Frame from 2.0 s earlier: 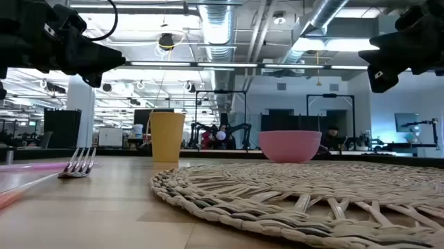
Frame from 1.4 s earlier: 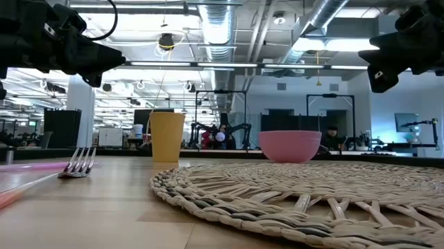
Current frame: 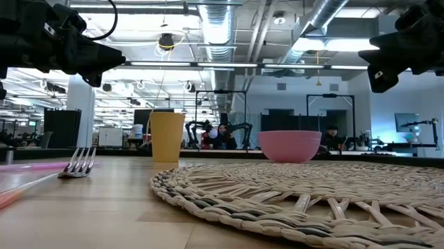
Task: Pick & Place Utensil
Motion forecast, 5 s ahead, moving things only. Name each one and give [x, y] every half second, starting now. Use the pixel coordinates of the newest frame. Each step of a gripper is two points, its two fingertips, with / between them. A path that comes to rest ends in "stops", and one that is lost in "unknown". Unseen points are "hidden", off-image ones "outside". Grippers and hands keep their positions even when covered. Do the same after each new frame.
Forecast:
robot's left gripper: [128, 64]/[125, 60] [131, 68]/[129, 65] [131, 69]/[130, 66] [131, 69]/[130, 66] [131, 69]/[130, 66] [131, 69]/[130, 66] [132, 65]/[130, 61] [131, 45]/[130, 40] [134, 35]/[133, 29] [169, 57]/[170, 53] [173, 76]/[174, 73]
robot's right gripper: [370, 43]/[360, 52] [370, 43]/[360, 52] [370, 43]/[360, 52] [370, 43]/[360, 52] [370, 43]/[360, 52] [370, 43]/[360, 52] [370, 35]/[360, 44] outside outside [313, 21]/[312, 28] [274, 75]/[275, 78]

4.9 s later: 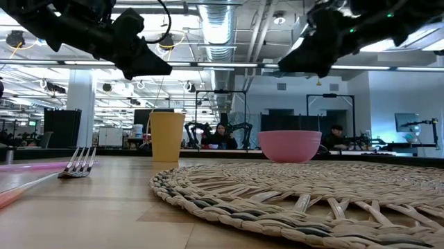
pink bowl: [290, 146] [290, 146] [290, 146] [293, 146] [297, 119] [301, 86] [304, 53] [366, 73] [377, 100] [379, 102] [388, 120]
robot's left gripper: [173, 76]/[174, 73] [173, 75]/[174, 73] [173, 75]/[174, 73] [173, 76]/[174, 73] [173, 75]/[174, 73] [173, 75]/[174, 72] [176, 63]/[177, 60] stops
robot's right gripper: [278, 66]/[279, 70] [267, 98]/[272, 101] [271, 124]/[276, 125] [279, 145]/[282, 145] [281, 131]/[281, 131] [265, 70]/[265, 70] [298, 26]/[298, 27] [400, 27]/[400, 28] [435, 48]/[429, 52] [440, 44]/[414, 64] outside/[420, 54]

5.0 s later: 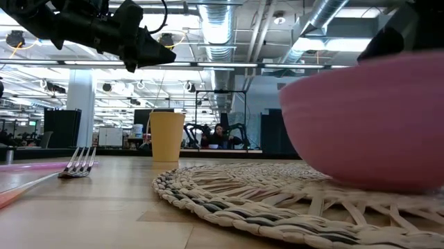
metal spoon: hidden hidden hidden hidden hidden hidden hidden hidden [423, 20] [358, 23] [369, 39]
robot's left gripper: [176, 64]/[177, 61] [176, 64]/[177, 61] [178, 56]/[178, 53] stops
robot's right gripper: outside/[420, 54] outside/[355, 24] [351, 34]/[344, 55] outside outside outside outside outside outside [383, 19]/[385, 21] [385, 28]/[387, 29]

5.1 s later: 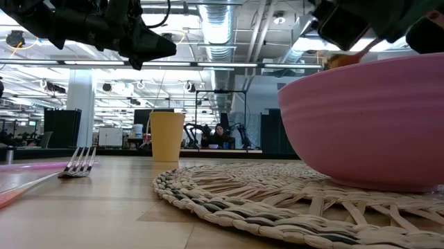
metal spoon: [375, 43] [374, 57] hidden hidden hidden hidden hidden hidden hidden hidden hidden
orange-handled fork: [43, 179] [43, 179] [43, 179] [43, 179] [43, 179] [43, 179] [43, 179] [43, 179] [43, 179] [43, 179] [75, 181]
robot's left gripper: [178, 56]/[178, 52] [178, 56]/[178, 52] [178, 56]/[178, 52] [178, 56]/[178, 52] [178, 55]/[178, 52] [176, 24]/[174, 17] [201, 0]/outside [178, 75]/[181, 65] [75, 151]/[86, 139] [52, 173]/[63, 166] [96, 171]/[105, 166]
robot's right gripper: [396, 35]/[398, 36] [424, 75]/[426, 76] [379, 85]/[388, 91] [365, 88]/[377, 95] [365, 61]/[373, 70] [338, 78]/[342, 82] [294, 60]/[295, 63] [245, 36]/[245, 39] [249, 43]/[250, 47] [254, 37]/[253, 41] [253, 36]/[253, 40]

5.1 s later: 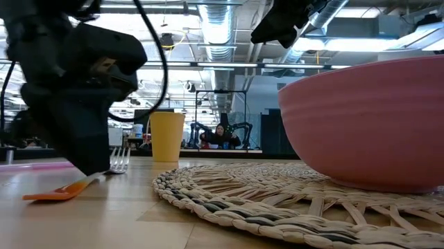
orange-handled fork: [83, 181] [83, 179] [82, 178] [83, 176] [86, 177] [90, 132] [165, 49] [208, 13] [205, 35] [215, 50] [215, 47]
robot's left gripper: [104, 172]/[111, 167] [95, 163]/[98, 161] [107, 149]/[110, 146] [114, 165]/[118, 162] [121, 180]/[125, 178] [136, 128]/[136, 128] [190, 27]/[191, 26] [221, 16]/[221, 16] [234, 47]/[234, 46] [237, 60]/[237, 59] [238, 57]/[239, 56]
robot's right gripper: [253, 36]/[253, 40] [253, 36]/[253, 40] [254, 37]/[253, 40] [255, 38]/[254, 42] [255, 38]/[255, 42] [255, 39]/[255, 43] [256, 39]/[255, 42] [257, 36]/[256, 40] outside [214, 28]/[210, 21] [209, 48]/[206, 41]

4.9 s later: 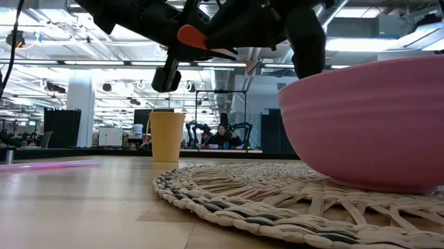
orange-handled fork: [214, 48] [220, 43] [228, 37] [308, 10] [332, 19] [318, 51] [304, 82] [302, 95] [307, 95] stops
robot's left gripper: [238, 58]/[238, 57] [240, 53]/[241, 50] [241, 50]/[242, 46] [237, 15]/[237, 12] outside outside outside outside outside outside [212, 18]/[212, 14]
robot's right gripper: [209, 44]/[206, 37] [208, 45]/[207, 44] [215, 39]/[215, 38] outside outside [265, 14]/[265, 14] [285, 52]/[284, 52] [277, 60]/[274, 62] outside outside [270, 1]/[271, 6]

